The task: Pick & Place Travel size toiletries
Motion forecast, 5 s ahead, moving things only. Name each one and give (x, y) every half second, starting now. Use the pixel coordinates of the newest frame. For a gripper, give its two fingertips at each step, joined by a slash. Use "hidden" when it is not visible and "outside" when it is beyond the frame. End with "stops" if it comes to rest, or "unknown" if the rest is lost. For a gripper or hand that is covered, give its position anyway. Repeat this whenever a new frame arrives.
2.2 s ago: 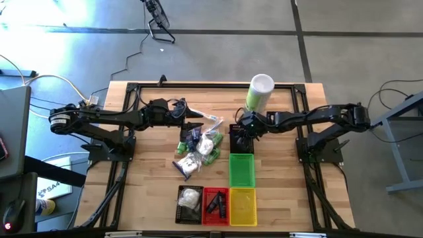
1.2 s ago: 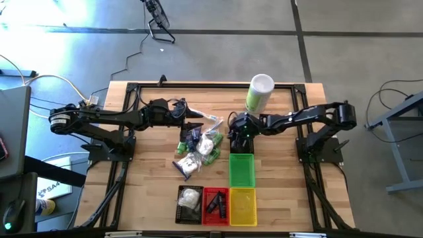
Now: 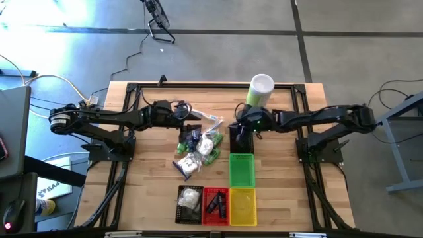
blue disposable razor: (182, 171) (182, 171) (182, 171) (182, 171) (182, 171) (182, 171) (182, 171) (182, 171) (183, 171) (189, 164) (202, 145)
small dark blue tube: (196, 133) (196, 133) (196, 133) (196, 133) (196, 133) (196, 133) (196, 133) (196, 130) (196, 124) (196, 120) (196, 120)
robot's left gripper: (201, 120)/(202, 126) (197, 137)/(195, 143) (194, 152)/(191, 159) (182, 157)/(180, 164) (177, 159)/(176, 165) (176, 160)/(175, 167) (176, 161)/(174, 168) (174, 164)/(173, 166) (171, 168)/(171, 170) (175, 169)/(175, 170) (188, 155)/(188, 157)

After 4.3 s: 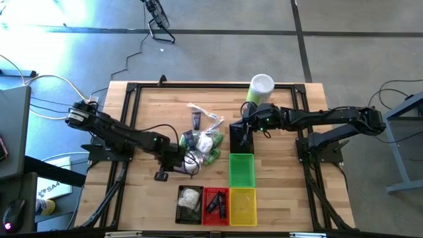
blue disposable razor: (184, 172) (197, 153) (210, 134) (223, 115) (229, 116) (232, 113) stops
robot's left gripper: (172, 170)/(172, 171) (182, 164)/(181, 165) (197, 139)/(197, 140) (216, 117)/(215, 119) (227, 121)/(227, 122) (227, 116)/(227, 117) stops
robot's right gripper: (232, 126)/(232, 126) (233, 128)/(233, 128) (237, 130)/(237, 130) (241, 126)/(241, 126) (243, 128)/(243, 128) (244, 122)/(244, 122) (246, 117)/(246, 117) (237, 122)/(238, 115) (228, 118)/(229, 111) (228, 115)/(229, 112) (228, 114)/(229, 113)

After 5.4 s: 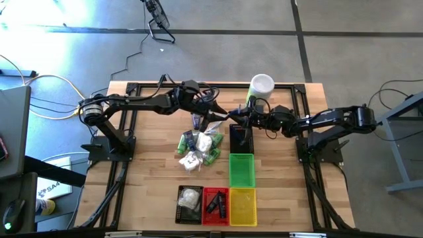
blue disposable razor: (233, 113) (236, 121) (239, 129) (242, 138) (240, 142) stops
robot's left gripper: (227, 114)/(227, 119) (219, 107)/(218, 113) (218, 108)/(218, 113) (218, 108)/(218, 114) (218, 109)/(217, 114) (218, 109)/(217, 114) (217, 109)/(217, 115) (212, 120)/(212, 125) (206, 132)/(206, 137) (200, 136)/(201, 141) (199, 137)/(200, 143)
robot's right gripper: (228, 115)/(228, 113) (232, 117)/(232, 116) (239, 129)/(239, 128) (241, 137)/(241, 136) (240, 137)/(241, 135) (239, 135)/(241, 130) (238, 130)/(238, 128) stops

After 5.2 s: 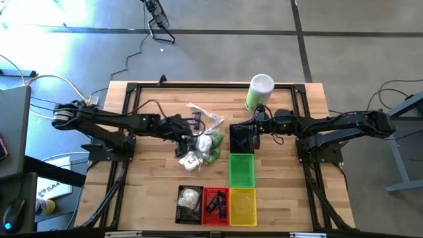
robot's left gripper: (192, 135)/(193, 141) (192, 135)/(193, 141) (195, 135)/(195, 141) (201, 138)/(202, 144) (205, 139)/(206, 145) (207, 141)/(208, 146) (207, 143)/(207, 144) (207, 144)/(207, 144) (207, 144)/(207, 144) (209, 141)/(209, 141) (209, 137)/(209, 137)

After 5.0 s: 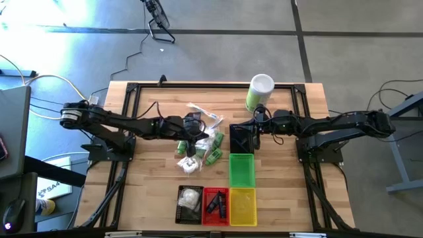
bag of white cotton pads: (205, 140) (204, 155) (195, 177) (192, 199) (195, 209) (193, 211) stops
robot's left gripper: (209, 136)/(209, 136) (207, 155)/(207, 155) (198, 177)/(198, 177) (196, 196)/(196, 196) (198, 208)/(198, 208) (198, 209)/(198, 209) (194, 210)/(193, 214) (196, 209)/(195, 213) (208, 188)/(207, 192) (219, 154)/(219, 157) (213, 134)/(214, 138)

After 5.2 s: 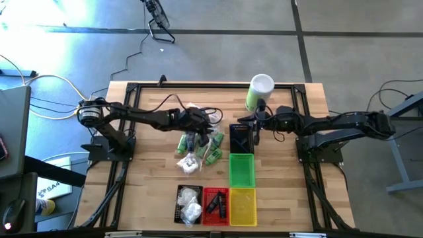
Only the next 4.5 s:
robot's left gripper: (212, 126)/(213, 130) (218, 126)/(219, 129) (206, 128)/(206, 132) (190, 130)/(190, 135) (186, 133)/(186, 137) (186, 133)/(186, 137) (186, 132)/(186, 135) (184, 132)/(185, 135) (183, 129)/(184, 138) (184, 129)/(185, 142)

